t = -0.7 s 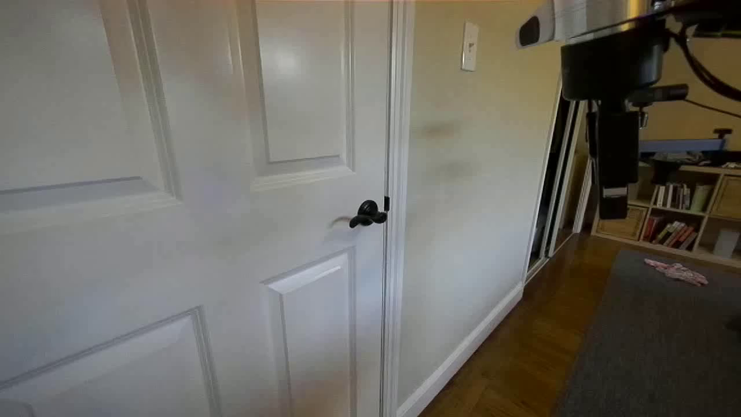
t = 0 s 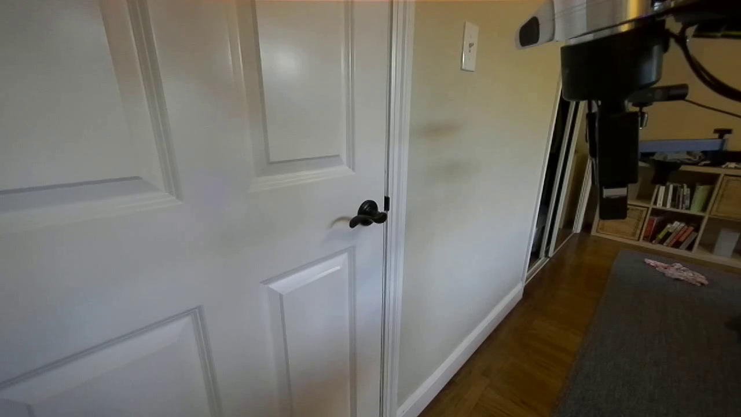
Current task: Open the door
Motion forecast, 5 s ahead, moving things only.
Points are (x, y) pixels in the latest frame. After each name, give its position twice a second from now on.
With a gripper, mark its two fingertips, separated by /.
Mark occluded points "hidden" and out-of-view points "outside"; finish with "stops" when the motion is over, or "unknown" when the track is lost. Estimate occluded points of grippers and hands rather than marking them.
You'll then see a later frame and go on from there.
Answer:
gripper: (601, 183)/(611, 215) (597, 193)/(602, 223) (561, 208)/(538, 229) (498, 213)/(454, 228) (491, 213)/(447, 227) (469, 224)/(421, 226) (447, 224)/(402, 213) (439, 231)/(400, 214) (432, 236)/(395, 218) (413, 230)/(382, 208) (397, 233)/(371, 207)

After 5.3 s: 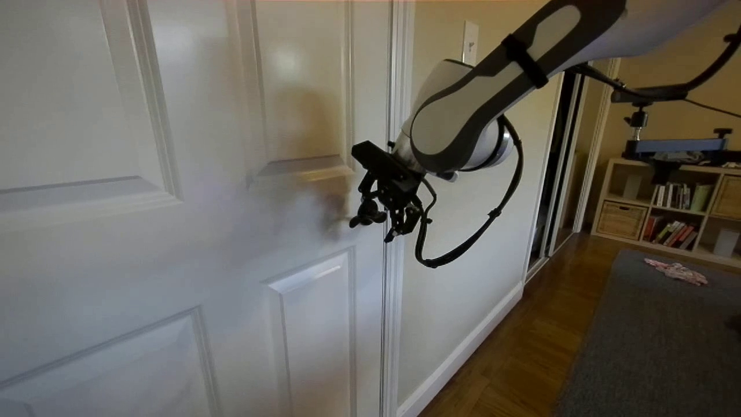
white paneled door with black lever handle: (195, 206) (195, 206) (195, 206) (195, 206) (197, 206) (200, 206) (206, 206) (214, 206) stops
gripper: (387, 240)/(363, 215) (371, 229)/(358, 214) (365, 226)/(359, 219) (365, 238)/(359, 232) (367, 241)/(361, 235) (375, 248)/(368, 242) (389, 254)/(381, 248) (393, 259)/(376, 248) (408, 250)/(355, 230) (492, 215)/(424, 209) (520, 201)/(457, 206)

